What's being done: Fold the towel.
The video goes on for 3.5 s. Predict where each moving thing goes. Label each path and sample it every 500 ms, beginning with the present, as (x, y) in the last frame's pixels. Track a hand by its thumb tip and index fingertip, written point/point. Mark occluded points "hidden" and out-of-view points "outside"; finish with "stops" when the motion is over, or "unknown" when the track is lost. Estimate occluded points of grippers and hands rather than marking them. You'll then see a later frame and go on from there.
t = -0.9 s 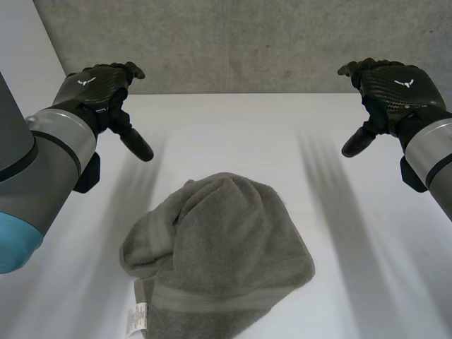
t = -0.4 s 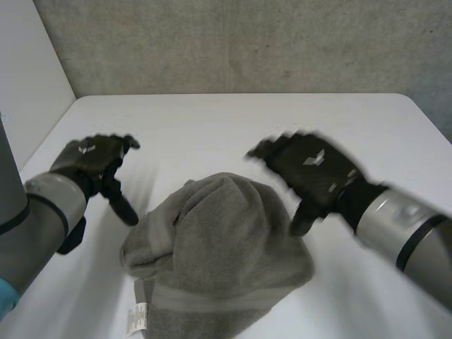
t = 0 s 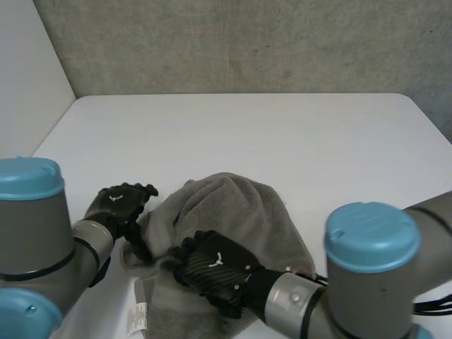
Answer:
gray towel: (213, 256) (227, 226) (257, 201) (258, 199) (259, 198) (263, 197) (271, 197) (279, 196)
left hand: (149, 261)/(156, 193) (137, 234)/(144, 206) (157, 211)/(164, 189) (150, 195)/(154, 147) (144, 208)/(152, 147) (145, 236)/(161, 183) (151, 224)/(164, 187) (153, 209)/(162, 186)
right hand: (187, 285)/(166, 263) (273, 218)/(261, 199) (354, 179)/(345, 162) (360, 169)/(339, 121) (337, 179)/(314, 131) (304, 201)/(286, 183) (317, 194)/(304, 179) (343, 171)/(333, 155)

